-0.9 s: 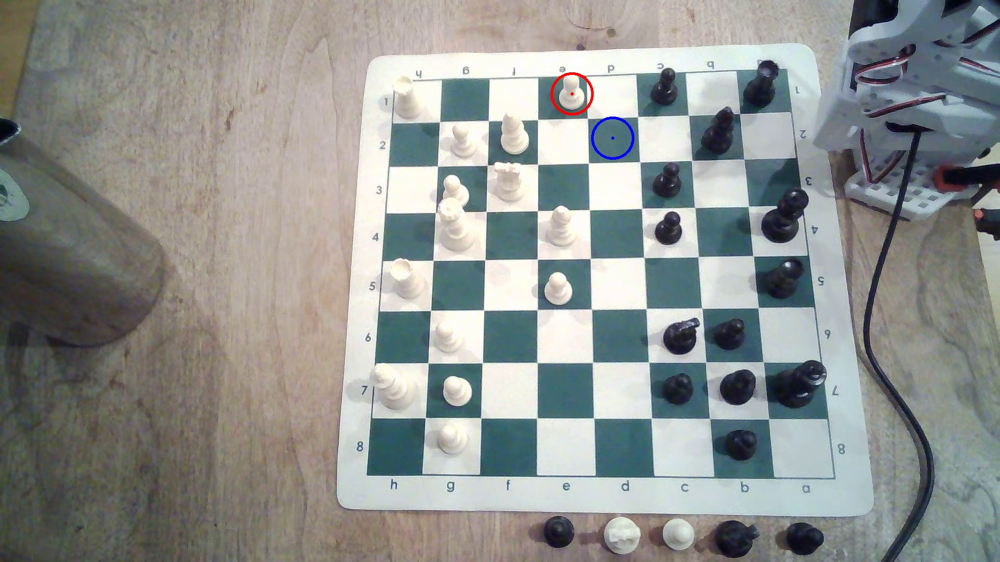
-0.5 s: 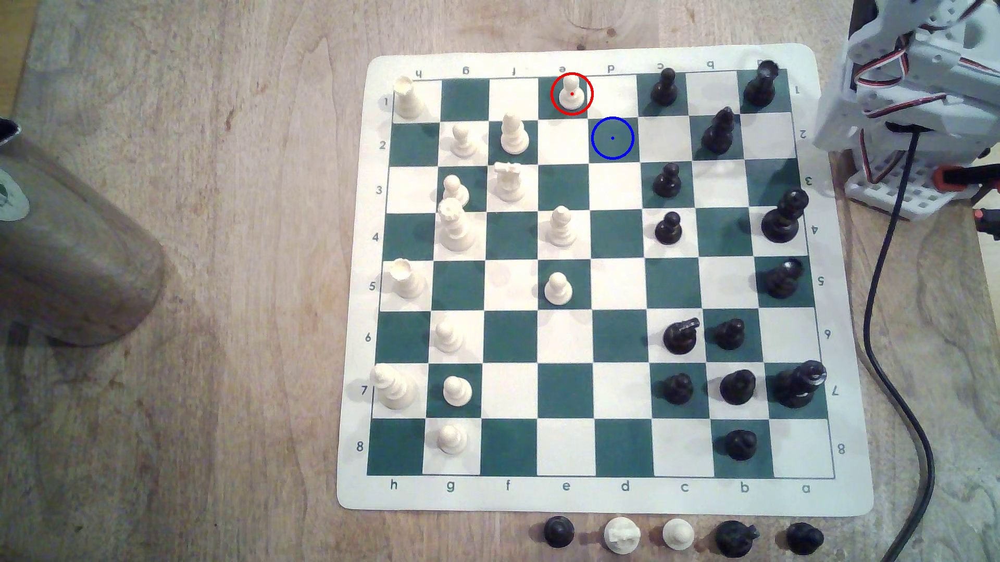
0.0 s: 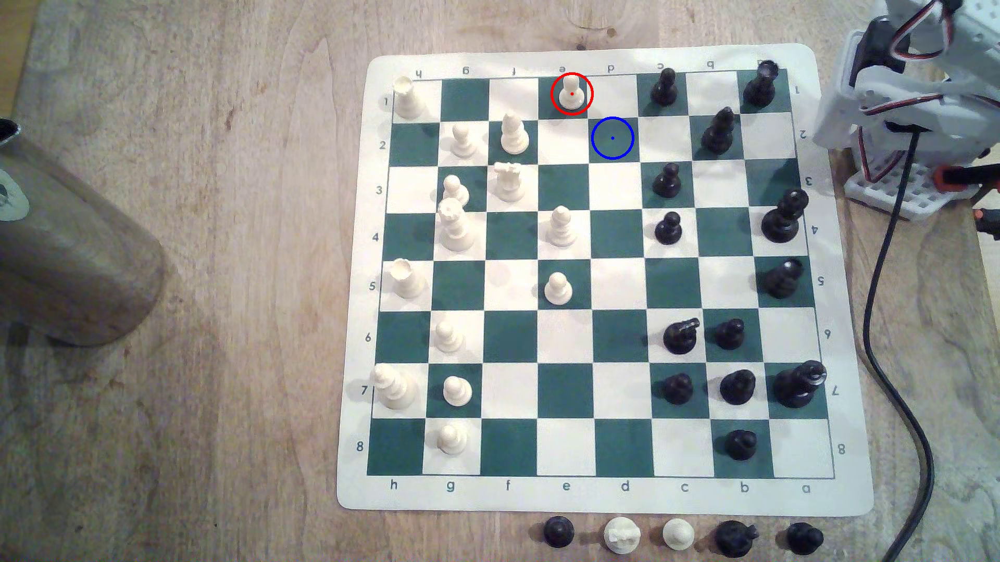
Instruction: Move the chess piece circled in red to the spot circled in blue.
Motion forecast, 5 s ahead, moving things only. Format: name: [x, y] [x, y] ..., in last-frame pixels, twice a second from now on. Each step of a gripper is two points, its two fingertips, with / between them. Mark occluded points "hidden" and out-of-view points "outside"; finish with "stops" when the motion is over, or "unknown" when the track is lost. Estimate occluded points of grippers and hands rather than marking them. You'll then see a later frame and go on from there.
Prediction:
gripper: outside outside outside [594, 46]/[599, 33] [579, 71]/[585, 54] [572, 83]/[579, 65] [560, 86]/[566, 68] [559, 94]/[564, 78] [561, 97]/[566, 83] [558, 95]/[563, 78] [555, 90]/[557, 84]

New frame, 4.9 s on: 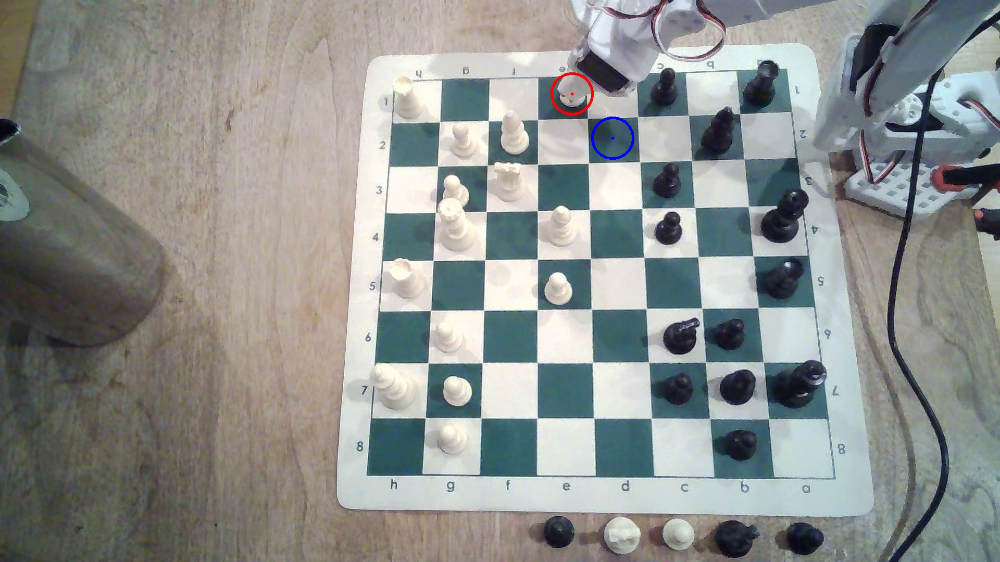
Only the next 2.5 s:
white pawn: [572, 87] [585, 100] [599, 113] [612, 126] [615, 131] [617, 135]
gripper: [558, 94]/[560, 88] [568, 79]/[570, 72] [597, 141]/[597, 134] [598, 132]/[599, 126] [602, 140]/[603, 133] [604, 143]/[605, 127]

